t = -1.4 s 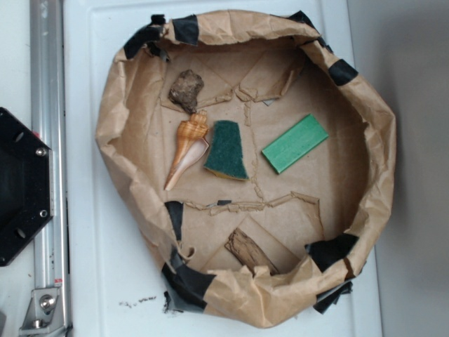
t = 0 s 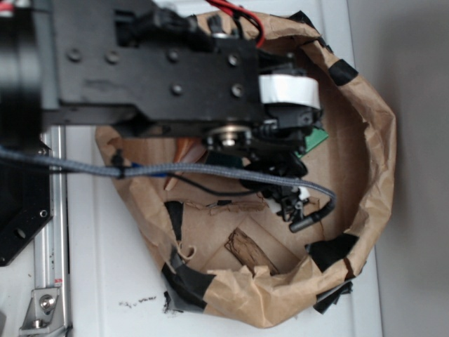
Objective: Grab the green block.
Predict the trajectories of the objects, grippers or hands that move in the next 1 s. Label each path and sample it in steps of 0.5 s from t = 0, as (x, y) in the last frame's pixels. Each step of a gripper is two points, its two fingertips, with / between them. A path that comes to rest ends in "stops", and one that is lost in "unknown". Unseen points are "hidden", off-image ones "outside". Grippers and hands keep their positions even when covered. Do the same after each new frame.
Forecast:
black robot gripper: (275, 188)/(246, 118) (297, 175)/(271, 115) (311, 160)/(296, 129)

